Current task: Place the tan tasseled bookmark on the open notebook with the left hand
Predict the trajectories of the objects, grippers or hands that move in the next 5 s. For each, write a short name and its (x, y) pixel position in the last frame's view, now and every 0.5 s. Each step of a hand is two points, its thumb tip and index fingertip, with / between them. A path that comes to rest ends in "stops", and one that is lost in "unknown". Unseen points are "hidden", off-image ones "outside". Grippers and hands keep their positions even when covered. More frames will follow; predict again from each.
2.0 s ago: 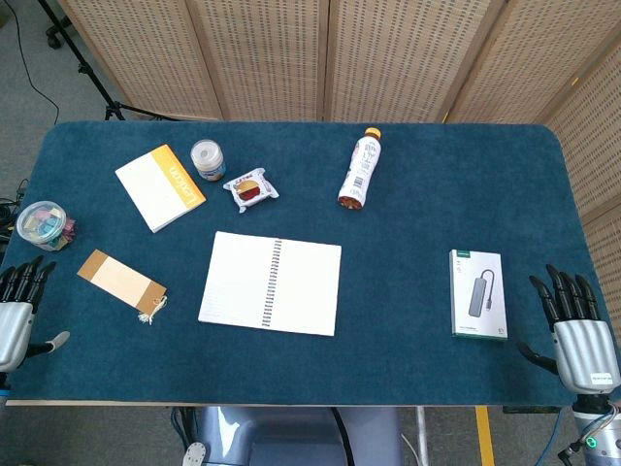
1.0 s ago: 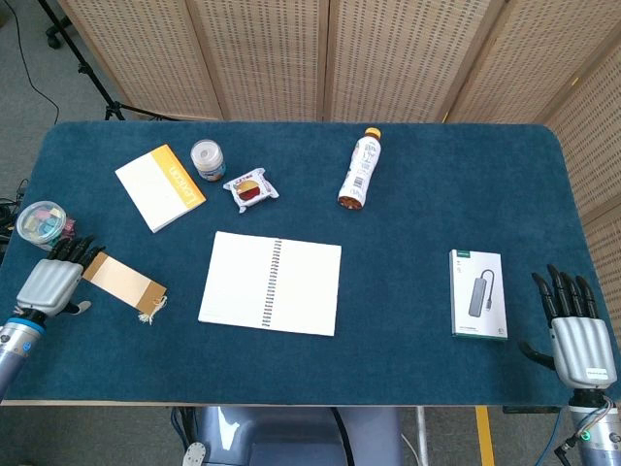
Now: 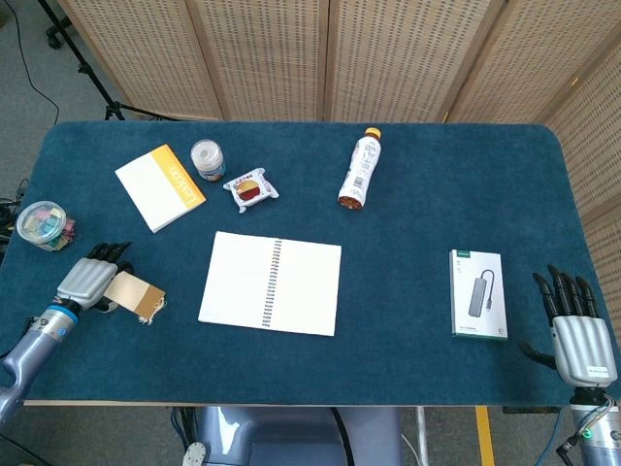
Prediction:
tan tasseled bookmark: (122, 286) (130, 282) (170, 277) (227, 287) (270, 284) (294, 290) (297, 286) stops
left robot hand: (117, 302)/(132, 268) (126, 297)/(141, 264) (165, 293)/(185, 264) (226, 301)/(248, 286) (271, 296)/(293, 289) (295, 301)/(316, 299) (298, 295)/(319, 291) stops
right robot hand: (520, 344)/(535, 274) (523, 343)/(538, 273) (533, 337)/(551, 268) (539, 333)/(560, 263) (546, 329)/(568, 261) (548, 328)/(571, 261) (550, 329)/(574, 261) (554, 330)/(577, 261) (554, 329)/(577, 260) (552, 330)/(575, 261) (549, 331)/(571, 262)

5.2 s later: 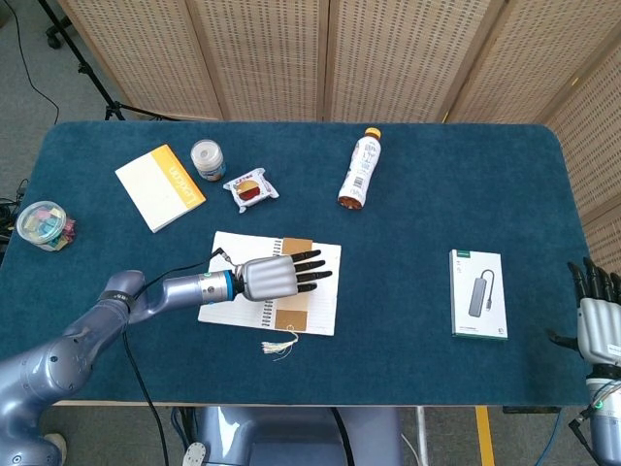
left robot hand: (290, 294)/(316, 286) (286, 296)/(325, 285) (267, 328)/(311, 307) (250, 350)/(295, 324) (247, 352)/(292, 329) (251, 347)/(296, 327) (254, 343)/(299, 323) (252, 344)/(296, 324) (249, 345)/(292, 325) stops

